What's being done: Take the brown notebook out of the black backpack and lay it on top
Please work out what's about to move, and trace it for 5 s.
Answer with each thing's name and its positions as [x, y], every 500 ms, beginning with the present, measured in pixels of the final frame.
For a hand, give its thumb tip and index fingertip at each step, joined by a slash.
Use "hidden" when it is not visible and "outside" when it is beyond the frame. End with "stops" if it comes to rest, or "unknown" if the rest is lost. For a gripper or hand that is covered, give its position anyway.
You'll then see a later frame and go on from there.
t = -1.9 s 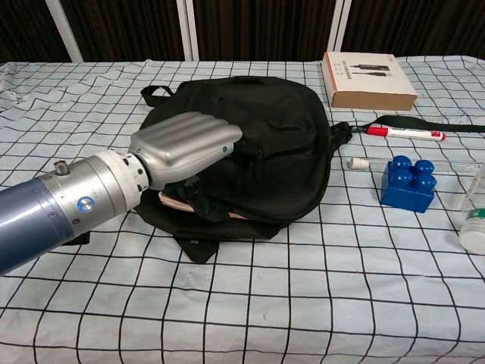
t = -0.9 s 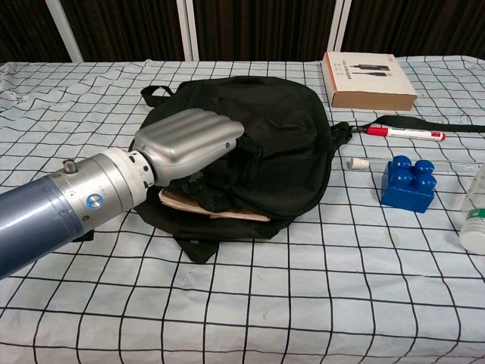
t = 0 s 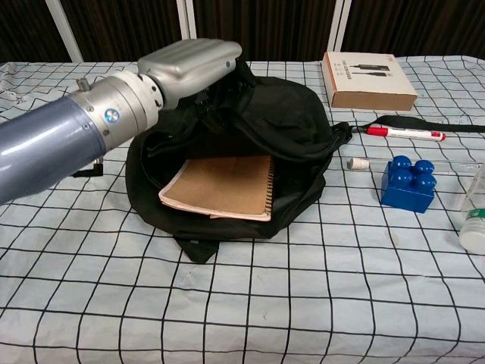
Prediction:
black backpack: [231, 155] [231, 146] [230, 141] stops
brown spiral notebook: [225, 176] [225, 176] [225, 176] [225, 176] [225, 176] [225, 176] [225, 176] [224, 175] [222, 173] [217, 170] [213, 168]
left robot hand: [220, 128]/[239, 108] [217, 77]/[233, 59] [211, 64]/[226, 46] [211, 58]/[225, 40] [219, 62]/[232, 44] [222, 62]/[236, 44] [222, 62]/[236, 45] [220, 61]/[235, 43] stops
right robot hand: outside outside [386, 168]/[302, 85] [332, 184]/[248, 105] [291, 197]/[214, 127] [282, 203]/[209, 144] [273, 202]/[203, 161] [262, 199]/[188, 170] [256, 194]/[185, 167] [246, 190]/[205, 179] [241, 189]/[219, 185]

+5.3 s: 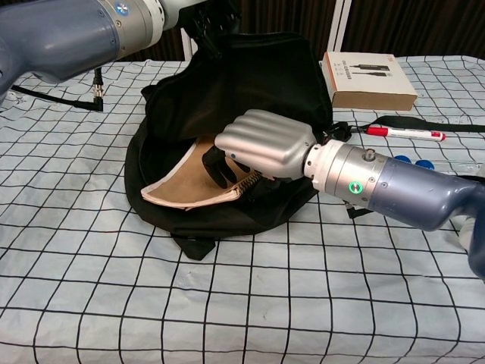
black backpack: [230, 139] [230, 137] [230, 142] [230, 147] [230, 152] [230, 156] stops
brown spiral notebook: [211, 167] [214, 154] [245, 117] [333, 44] [422, 0] [440, 2] [365, 18] [276, 75] [249, 129] [250, 158] [250, 158]
left robot hand: [218, 58]/[233, 40] [209, 57]/[225, 39] [209, 71]/[229, 51] [212, 89]/[238, 61] [216, 87]/[244, 53] [220, 70]/[249, 39] outside outside outside outside outside
right robot hand: [238, 189]/[225, 187] [233, 170]/[225, 150] [275, 112]/[265, 78] [321, 49]/[315, 27] outside outside outside [275, 63]/[266, 42] [307, 94]/[280, 40] [366, 92]/[322, 9] outside

